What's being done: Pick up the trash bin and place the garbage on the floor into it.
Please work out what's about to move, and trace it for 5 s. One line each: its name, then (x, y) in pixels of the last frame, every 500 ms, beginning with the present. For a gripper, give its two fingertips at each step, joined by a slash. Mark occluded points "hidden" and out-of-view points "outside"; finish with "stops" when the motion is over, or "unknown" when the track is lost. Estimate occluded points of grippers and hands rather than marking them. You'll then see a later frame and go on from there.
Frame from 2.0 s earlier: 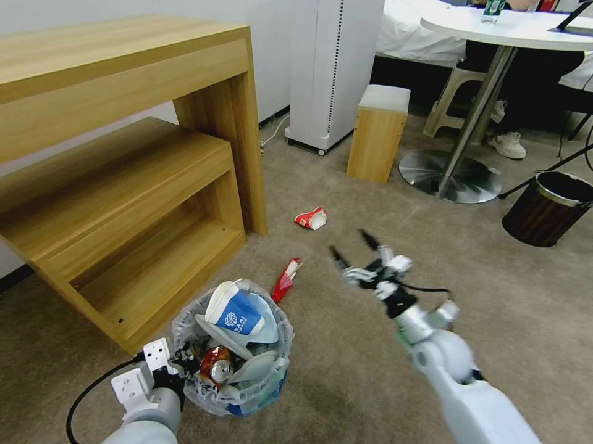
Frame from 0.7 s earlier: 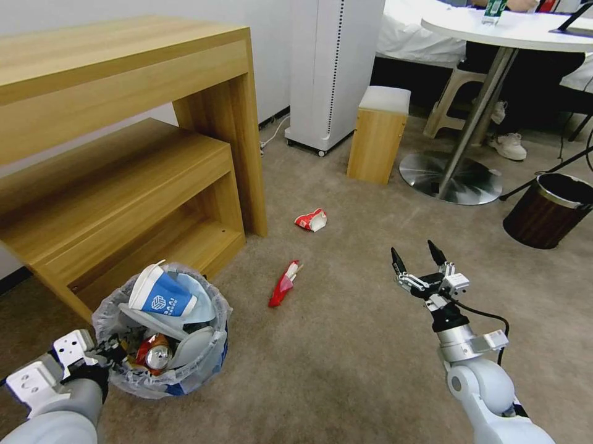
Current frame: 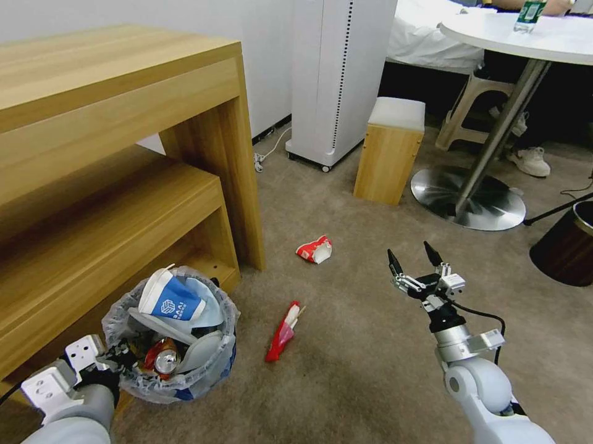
trash bin with plastic liner: (170, 335) (179, 339) (191, 343) (191, 346) (192, 347) (189, 352) (185, 357) (187, 358) (186, 358) (188, 357) (205, 360)
long red wrapper: (284, 331) (284, 330) (284, 329) (284, 329) (284, 329) (284, 329) (284, 329) (285, 329) (288, 329) (296, 329) (294, 265)
robot's left gripper: (126, 343)/(126, 342) (131, 342)/(131, 341) (146, 347)/(146, 347) (146, 349)/(146, 349) (147, 350)/(148, 350) (142, 357)/(142, 357) (139, 361)/(139, 361) (141, 362)/(141, 361) (140, 361)/(141, 360) (142, 360)/(143, 359) (161, 365)/(161, 365)
robot's right gripper: (425, 245)/(389, 253) (412, 279)/(379, 273) (368, 296)/(342, 282) (321, 312)/(297, 293) (316, 322)/(292, 303) (300, 330)/(272, 321) (300, 331)/(272, 323) (299, 329)/(274, 321) (299, 327)/(289, 324) (292, 323)/(292, 323) (294, 266)/(294, 266)

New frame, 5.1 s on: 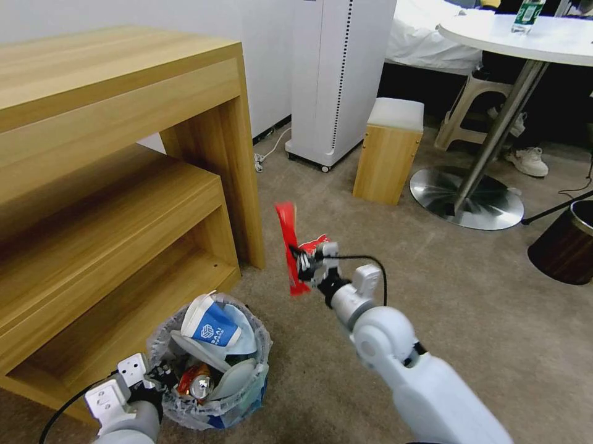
trash bin with plastic liner: (209, 361) (214, 360) (220, 359) (220, 360) (214, 358) (228, 364) (242, 370) (250, 374) (250, 376) stops
long red wrapper: (293, 249) (238, 300) (183, 351) (190, 362) (185, 355) (198, 362) (210, 368) (217, 372) (217, 374) (217, 377) (218, 379)
crushed red paper cup: (315, 249) (315, 249) (315, 249) (315, 249) (315, 249) (315, 249) (315, 250) (316, 259) (317, 283) (318, 290) (318, 290)
robot's left gripper: (165, 364)/(165, 364) (176, 360)/(176, 360) (176, 360)/(176, 360) (175, 360)/(176, 360) (169, 359)/(169, 359) (198, 370)/(199, 370) (207, 373)/(208, 373) (202, 373)/(202, 372) (203, 376)/(203, 376) stops
robot's right gripper: (291, 244)/(290, 244) (190, 277)/(190, 277) (180, 344)/(180, 344) (190, 342)/(186, 361) (241, 259)/(218, 294) (410, 203)/(372, 211) (448, 216)/(407, 220) (436, 222)/(397, 226) (436, 223)/(397, 226) (433, 236)/(396, 233) (381, 277)/(355, 263)

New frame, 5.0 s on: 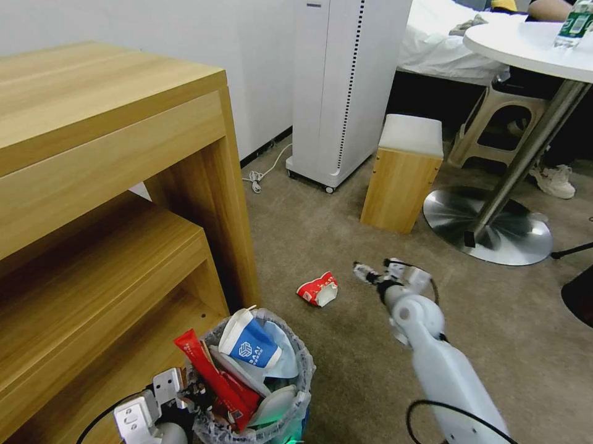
crushed red paper cup: (318, 290) (318, 290) (318, 290) (318, 290) (318, 290) (318, 290) (316, 290) (317, 291) (298, 291) (278, 311) (260, 337)
robot's right gripper: (381, 277)/(355, 263) (351, 277)/(329, 261) (340, 289)/(319, 272) (347, 292)/(331, 280) (341, 288)/(329, 281) (342, 289)/(323, 277) (334, 291)/(327, 286) (330, 292)/(326, 290) (300, 290)/(300, 290) (296, 272)/(296, 272) (232, 292)/(232, 292)

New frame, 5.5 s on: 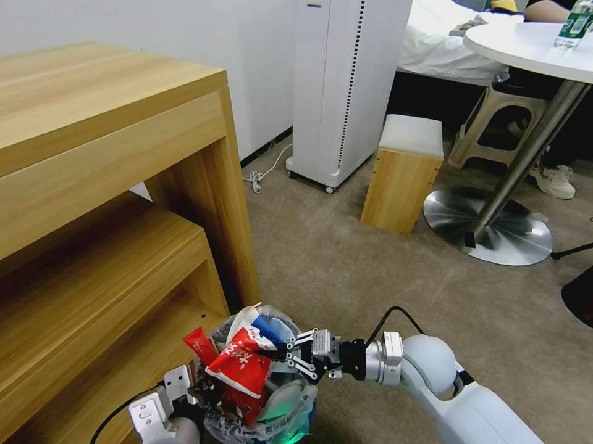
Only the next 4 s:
trash bin with plastic liner: (257, 376) (258, 378) (260, 381) (263, 383) stops
long red wrapper: (225, 376) (228, 377) (232, 378) (235, 379) stops
crushed red paper cup: (242, 362) (253, 366) (263, 371) (272, 376) (274, 382) stops
robot's left gripper: (210, 378)/(211, 377) (207, 376)/(208, 376) (215, 379)/(215, 379) (221, 384)/(222, 383) (184, 364)/(211, 356) (181, 308)/(233, 310) (171, 268)/(232, 279) (177, 276)/(236, 286) (177, 277)/(235, 286)
robot's right gripper: (258, 352)/(258, 352) (270, 318)/(265, 349) (370, 191)/(329, 210) (385, 201)/(342, 215) (390, 205)/(346, 219) (448, 212)/(394, 220) (471, 239)/(414, 243) (463, 248)/(408, 252) (463, 248)/(408, 252)

